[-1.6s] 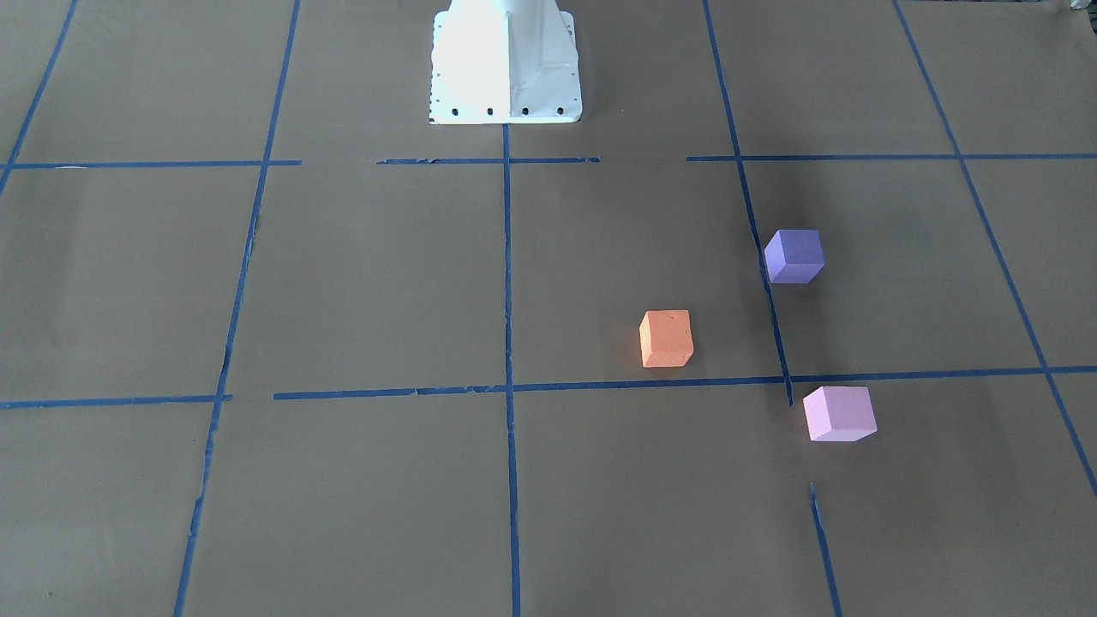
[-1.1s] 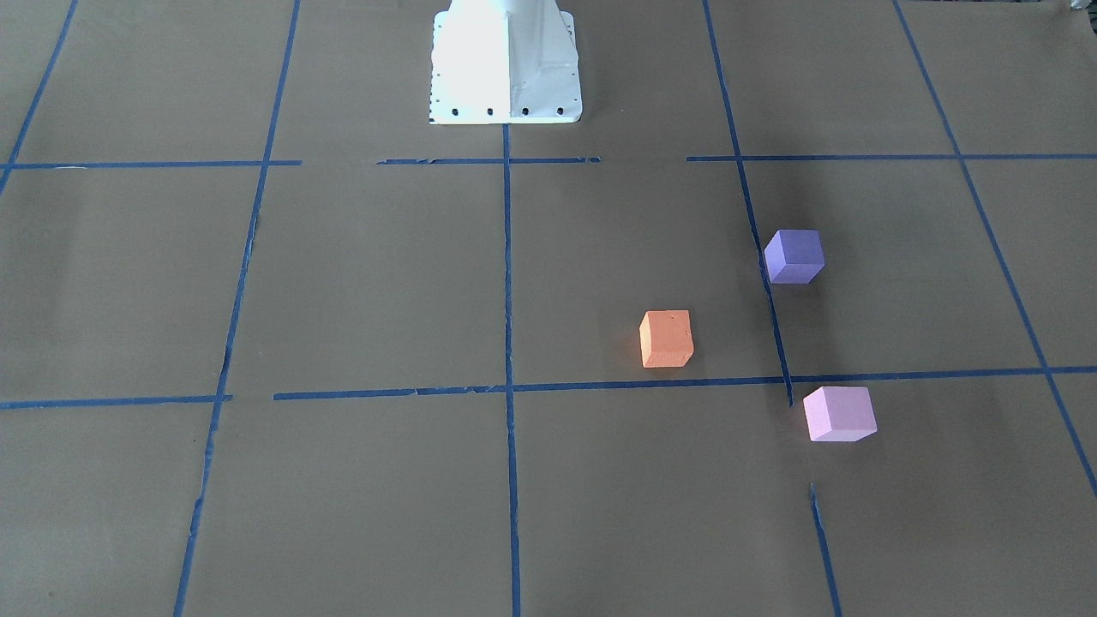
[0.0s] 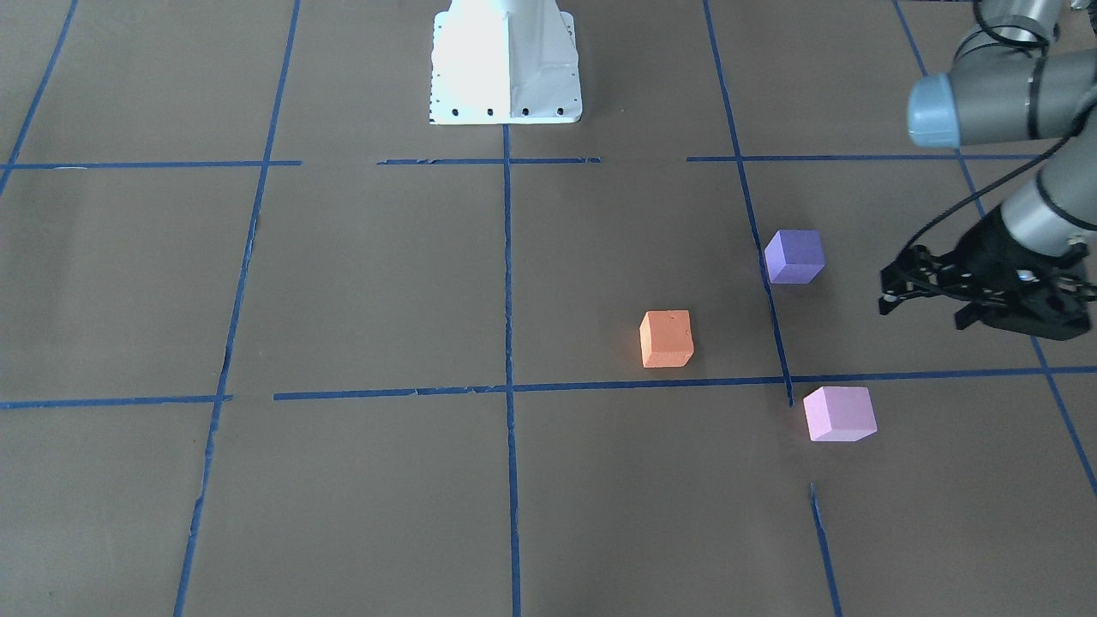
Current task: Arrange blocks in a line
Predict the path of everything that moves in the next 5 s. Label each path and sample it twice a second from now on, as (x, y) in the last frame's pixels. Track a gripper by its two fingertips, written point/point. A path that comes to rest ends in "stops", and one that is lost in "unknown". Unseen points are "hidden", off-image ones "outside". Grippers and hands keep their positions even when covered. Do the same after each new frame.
orange block: (667, 338) (667, 338) (667, 338) (667, 338) (667, 338) (667, 338) (690, 332) (728, 322) (767, 313) (801, 316) (833, 321)
robot's left gripper: (956, 324)/(885, 309) (761, 321)/(695, 305) (710, 322)/(646, 315) (694, 322)/(632, 322) (691, 329)/(631, 330) (687, 339)/(631, 338) (680, 341)/(633, 340) (678, 337)/(643, 335) (770, 313)/(734, 313) (843, 304)/(809, 303) (842, 323)/(809, 322)

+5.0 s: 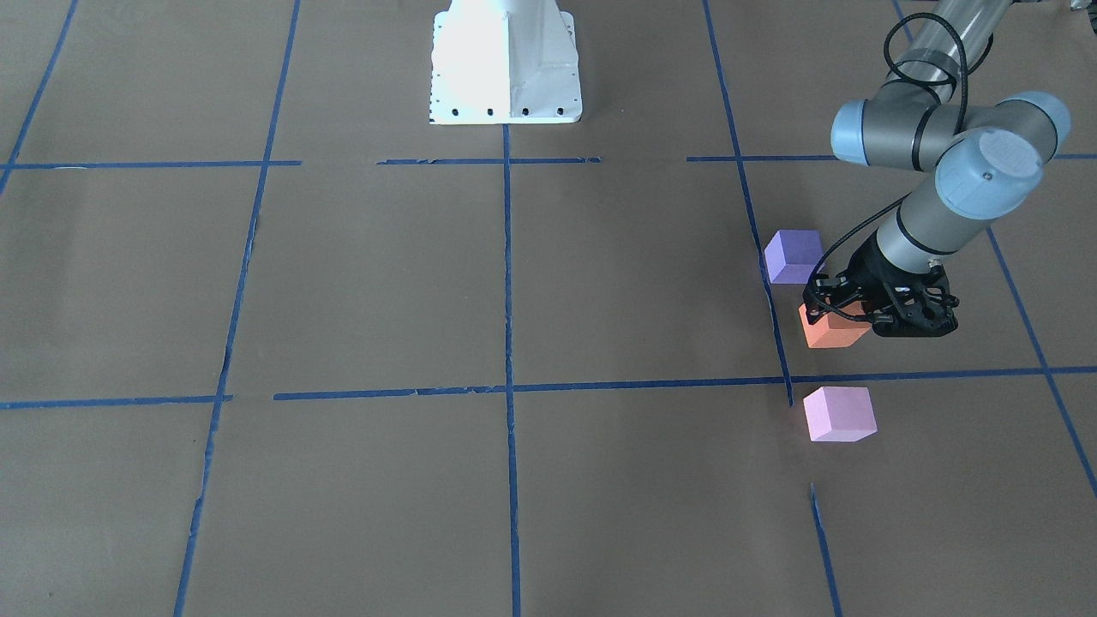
orange block: (833, 320) (825, 324) (818, 328) stops
robot's left gripper: (843, 322)/(809, 322) (833, 333)/(800, 332) (822, 335)/(790, 334) (822, 333)/(790, 333) (823, 332)/(791, 333) (825, 332)/(793, 332) (837, 330)/(787, 331) (853, 316)/(795, 314) (876, 306)/(816, 304) (1011, 310)/(939, 307) outside/(1075, 285)

